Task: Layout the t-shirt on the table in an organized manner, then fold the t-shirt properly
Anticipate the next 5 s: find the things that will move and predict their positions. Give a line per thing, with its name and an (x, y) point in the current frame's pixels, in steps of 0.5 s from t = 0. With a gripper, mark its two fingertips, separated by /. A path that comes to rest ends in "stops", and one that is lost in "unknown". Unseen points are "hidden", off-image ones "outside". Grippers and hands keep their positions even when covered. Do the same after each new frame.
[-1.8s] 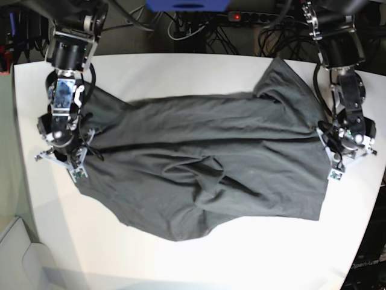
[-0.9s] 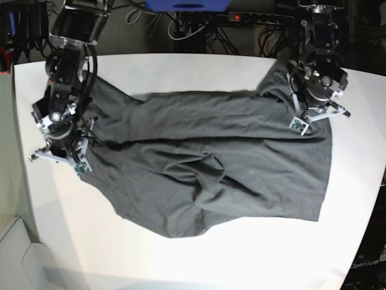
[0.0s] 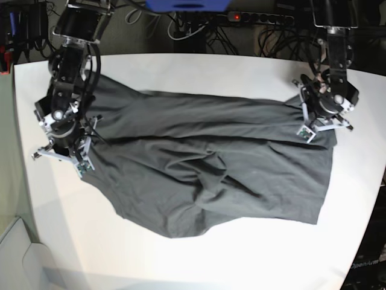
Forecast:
dark grey t-shirt: (207, 156) (219, 151) (221, 151) (221, 147) (221, 144) (220, 131) (221, 131) (218, 131) (206, 132) (202, 130) (204, 128)
robot's left gripper: (314, 107)/(312, 105) (344, 106)/(342, 105) (373, 130)/(371, 129) (337, 136)/(335, 136) (340, 109)/(339, 109) (353, 101)/(351, 100) (351, 130)/(350, 129) (352, 132)/(351, 131) (349, 134)/(347, 134) (335, 142)/(333, 141) (328, 131)/(327, 131)
robot's right gripper: (80, 154)/(76, 156) (81, 154)/(77, 156) (101, 163)/(98, 165) (109, 168)/(105, 170) (91, 143)/(87, 145) (87, 154)/(83, 157) (136, 187)/(132, 190) (117, 182)/(114, 184) (82, 160)/(79, 162) (90, 183)/(86, 185) (110, 168)/(107, 170)

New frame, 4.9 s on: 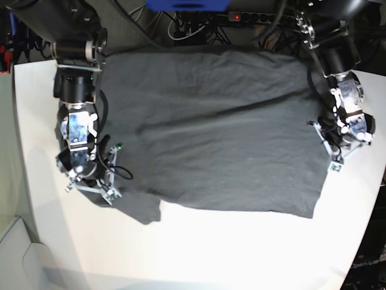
dark grey t-shirt: (202, 130) (214, 120) (219, 116) (219, 116) (219, 116) (218, 121) (212, 123) (209, 124) (207, 124) (204, 128) (204, 132)
robot's left gripper: (328, 134)/(326, 133) (346, 112)/(344, 111) (350, 107)/(349, 106) (351, 107)/(349, 107) (351, 107)/(349, 106) (351, 109)/(349, 109) (352, 122)/(350, 122) (351, 138)/(349, 138) (337, 107)/(335, 106) (330, 120)/(328, 119) (318, 150)/(316, 149)
robot's right gripper: (110, 170)/(106, 173) (117, 149)/(114, 152) (108, 174)/(105, 177) (125, 144)/(122, 147) (146, 133)/(144, 136) (126, 155)/(123, 158) (110, 174)/(108, 176) (100, 198)/(96, 201) (87, 136)/(84, 139) (93, 137)/(91, 140) (97, 163)/(94, 166)

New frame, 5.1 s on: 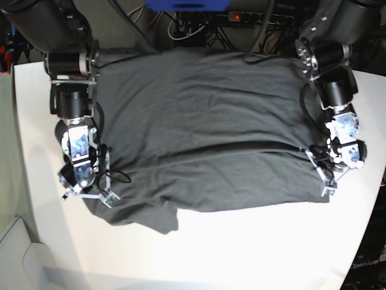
robot's left gripper: (317, 156)/(315, 156) (328, 163)/(326, 163) (326, 179)/(323, 178) (314, 178)/(312, 178) (325, 207)/(315, 208) (336, 186)/(326, 185) (362, 161)/(335, 154) outside/(364, 91) outside/(362, 83) (367, 102)/(335, 98) (360, 95)/(330, 96)
robot's right gripper: (100, 168)/(97, 171) (96, 186)/(94, 189) (108, 203)/(105, 206) (117, 197)/(114, 199) (117, 188)/(114, 191) (120, 193)/(118, 196) (84, 179)/(69, 193) (42, 128)/(23, 140) (65, 109)/(44, 121) (64, 109)/(43, 121) (64, 106)/(43, 118)

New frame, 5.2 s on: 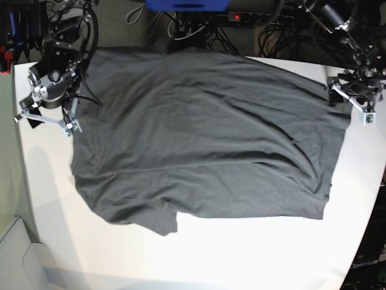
dark grey t-shirt: (202, 137) (203, 138) (204, 138) (204, 138) (207, 143) (212, 149) (212, 149) (212, 149) (212, 149) (211, 149) (208, 162)
robot's left gripper: (353, 96)/(331, 97) (342, 101)/(341, 101) (342, 101)/(341, 101) (342, 101)/(341, 101) (342, 101)/(340, 101) (340, 101)/(339, 101) (336, 99)/(334, 99) (335, 98)/(333, 98) (335, 96)/(334, 96) (336, 95)/(334, 95) (327, 100)/(326, 100)
robot's right gripper: (65, 105)/(44, 117) (74, 92)/(53, 103) (90, 78)/(68, 88) (104, 76)/(82, 86) (111, 106)/(98, 112) (109, 150)/(97, 156) (70, 142)/(57, 148) (103, 119)/(86, 126) (120, 107)/(104, 115) (119, 110)/(116, 112) (79, 137)/(78, 138)

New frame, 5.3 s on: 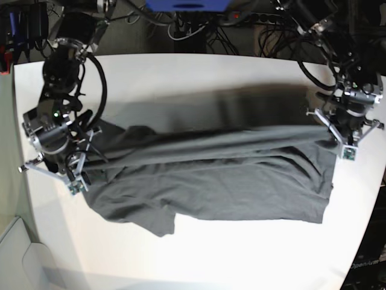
dark grey t-shirt: (205, 173) (202, 195) (195, 236) (221, 240) (232, 225) (245, 218) (273, 193) (283, 181) (292, 170) (298, 163) (301, 160)
robot's left gripper: (338, 140)/(336, 139) (329, 211)/(327, 210) outside outside (336, 250)/(334, 250) (333, 182)/(331, 181) (383, 131)/(381, 131) outside outside outside outside
robot's right gripper: (69, 166)/(68, 166) (67, 233)/(66, 233) outside outside (86, 222)/(85, 222) (159, 218)/(147, 228) (193, 216)/(180, 227) (209, 178)/(197, 193) (217, 182)/(202, 201) (237, 158)/(223, 178) (255, 162)/(243, 183)

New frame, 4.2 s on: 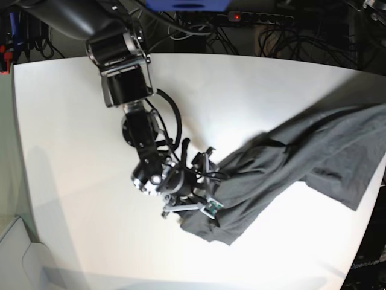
dark grey t-shirt: (297, 166) (299, 162) (302, 159) (303, 157) (303, 157) (303, 157) (303, 157) (303, 157) (303, 157) (285, 166) (250, 196)
robot's left gripper: outside outside outside outside outside outside outside outside outside outside (355, 196)/(353, 196)
robot's right gripper: (217, 181)/(202, 201) (244, 148)/(232, 170) (252, 161)/(240, 181) (249, 174)/(236, 194) (243, 178)/(229, 196) (239, 166)/(225, 184) (240, 163)/(227, 178) (243, 168)/(231, 183) (240, 178)/(239, 179) (222, 206)/(221, 207) (130, 273)/(128, 274)

